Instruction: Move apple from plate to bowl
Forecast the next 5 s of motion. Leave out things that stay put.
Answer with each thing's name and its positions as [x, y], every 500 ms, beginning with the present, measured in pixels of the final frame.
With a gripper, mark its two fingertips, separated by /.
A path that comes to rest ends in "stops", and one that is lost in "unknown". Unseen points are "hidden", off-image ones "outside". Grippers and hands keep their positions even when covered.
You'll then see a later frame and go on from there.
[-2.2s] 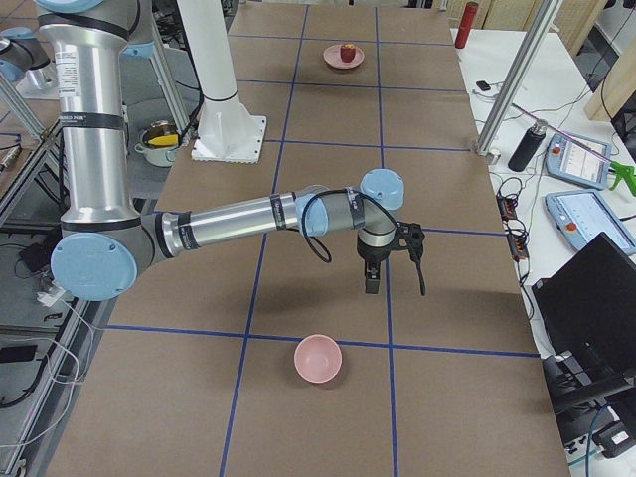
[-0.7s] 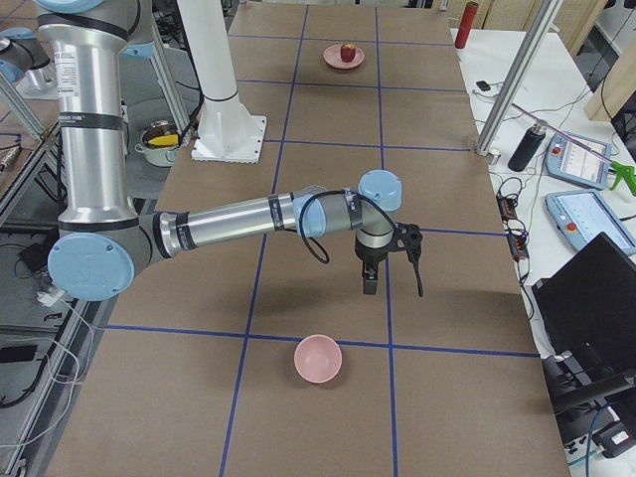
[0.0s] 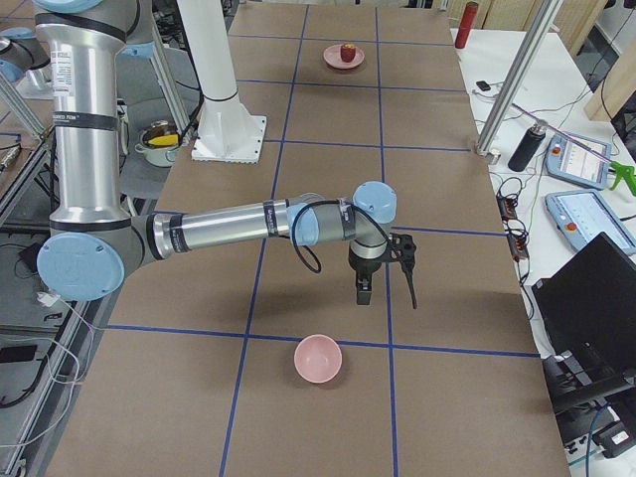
pink bowl: [318, 359] [318, 359] [318, 359] [318, 359] [318, 359] [318, 359] [318, 359] hidden hidden hidden [392, 182]
robot's right gripper: [359, 271]/[360, 302] [328, 309]/[327, 343] [320, 343]/[317, 379] [323, 354]/[317, 389] [319, 358]/[313, 394] [316, 357]/[312, 392] [312, 361]/[308, 393] [319, 366]/[319, 369] [346, 323]/[346, 324] [383, 258]/[383, 260] [383, 182]/[382, 183]

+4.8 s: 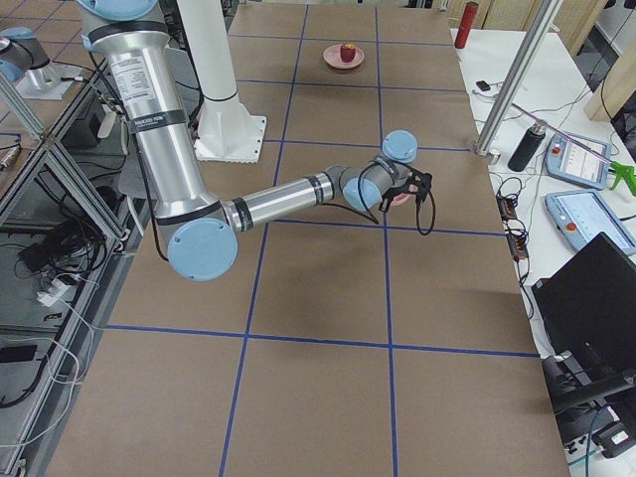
pink bowl: [395, 193] [386, 161] [378, 132] [375, 134] [373, 136] stops
robot's left gripper: outside/[359, 0] outside/[360, 3] outside/[358, 5] outside/[358, 7] outside/[357, 7] outside/[357, 7] [353, 5]/[353, 14] [344, 26]/[346, 35] [343, 36]/[344, 46] [346, 42]/[347, 52] [347, 46]/[348, 57]
robot's right gripper: [386, 205]/[386, 206] [372, 149]/[371, 150] [370, 142]/[370, 143] [369, 145]/[369, 146] [363, 145]/[362, 146] [364, 141]/[360, 147] [368, 129]/[359, 147] [364, 152]/[355, 173] [361, 163]/[352, 183] stops

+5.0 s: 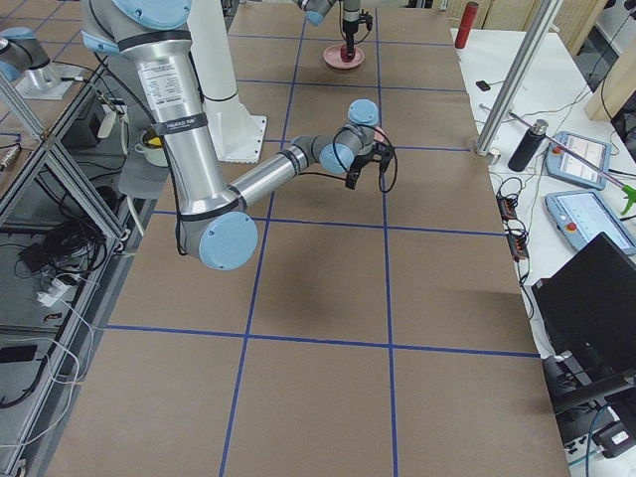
red apple: [348, 53] [348, 53] [355, 64] [363, 77] [374, 106] [372, 119] [371, 131] stops
robot's left gripper: [347, 46]/[348, 56] [347, 49]/[349, 58] [352, 49]/[355, 56] [361, 74]/[368, 83] [372, 103]/[379, 115] [373, 121]/[379, 133] [370, 125]/[376, 137] [369, 125]/[375, 138] [369, 123]/[376, 138] [370, 112]/[377, 127] [361, 64]/[363, 78]
robot's right gripper: [360, 167]/[352, 187] [360, 166]/[352, 187] [360, 166]/[352, 186] [359, 182]/[352, 204] [354, 215]/[349, 241] [350, 229]/[348, 257] [350, 229]/[349, 257] [351, 228]/[349, 256] [352, 228]/[350, 256] [353, 228]/[351, 255] [356, 231]/[354, 259]

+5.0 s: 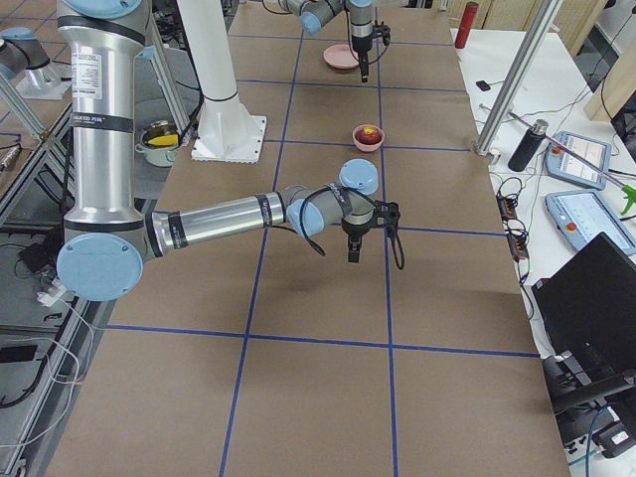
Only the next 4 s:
robot's left gripper: [361, 67]/[363, 80] [364, 25]/[362, 37] [369, 7]/[365, 17] outside/[372, 5] outside/[370, 3] outside/[369, 5] stops
robot's right gripper: [356, 231]/[354, 258] [366, 242]/[363, 271] [372, 255]/[369, 286] [371, 260]/[368, 292] [369, 263]/[367, 294] [372, 259]/[371, 290] [371, 259]/[372, 290] [369, 271]/[374, 301] [368, 272]/[374, 303]

